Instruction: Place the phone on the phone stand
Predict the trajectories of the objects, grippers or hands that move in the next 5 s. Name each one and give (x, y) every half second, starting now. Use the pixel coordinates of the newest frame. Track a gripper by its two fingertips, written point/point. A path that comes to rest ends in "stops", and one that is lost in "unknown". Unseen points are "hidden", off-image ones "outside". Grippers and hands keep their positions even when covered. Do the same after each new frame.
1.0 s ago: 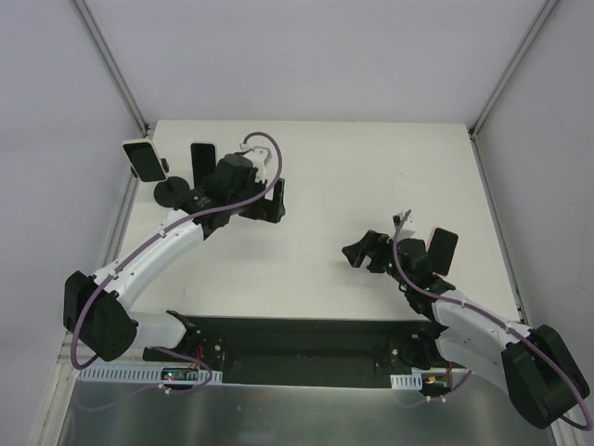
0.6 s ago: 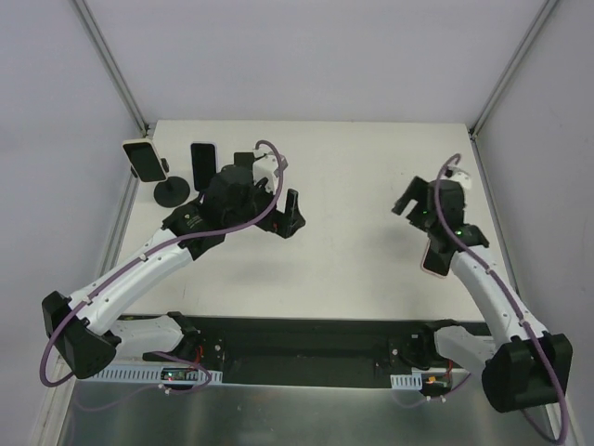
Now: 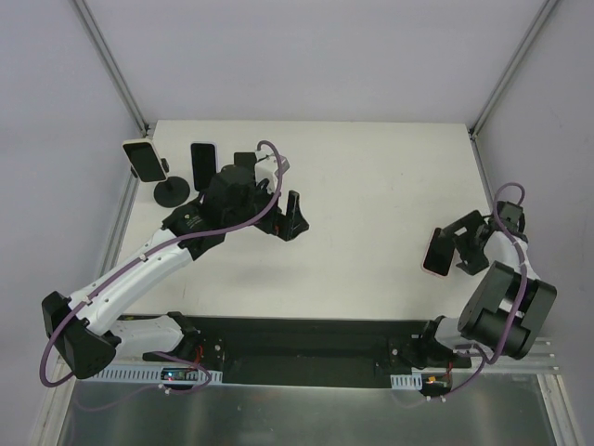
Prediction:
black phone with pink case: (440, 252) (434, 248) (426, 250) (384, 264) (362, 269) (348, 268) (335, 268) stops
robot's left gripper: (284, 211)/(309, 225) (285, 212)/(310, 226) (285, 213)/(310, 226) (284, 212)/(310, 226) (280, 211)/(307, 224) (298, 228)/(323, 238) (321, 238)/(353, 247) (323, 247)/(353, 258) (327, 250)/(356, 260) (324, 253)/(353, 264) (327, 255)/(350, 263)
robot's right gripper: (441, 237)/(458, 263) (418, 238)/(443, 257) (420, 246)/(439, 258) (370, 264)/(392, 272) (320, 268)/(349, 279) (360, 241)/(384, 255) (387, 245)/(408, 261) (402, 234)/(416, 251) (397, 239)/(413, 258) stops

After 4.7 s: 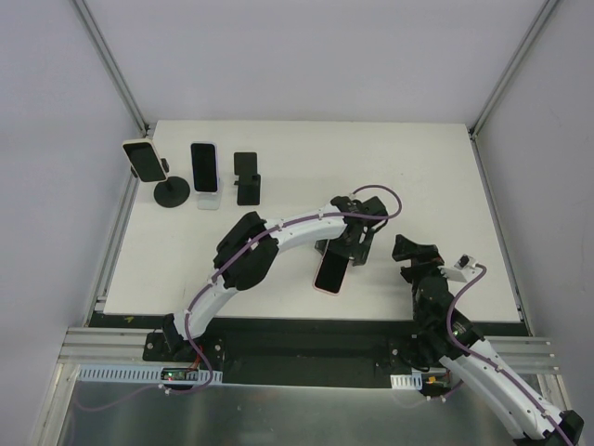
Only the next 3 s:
black phone with pink case: (333, 268) (328, 269) (297, 229) (248, 161) (246, 154) (247, 158) (248, 161)
robot's left gripper: (325, 253)/(353, 263) (332, 256)/(345, 261) (307, 219)/(328, 227) (234, 144)/(257, 142) (236, 137)/(258, 137) (237, 145)/(258, 145) (237, 146)/(259, 146)

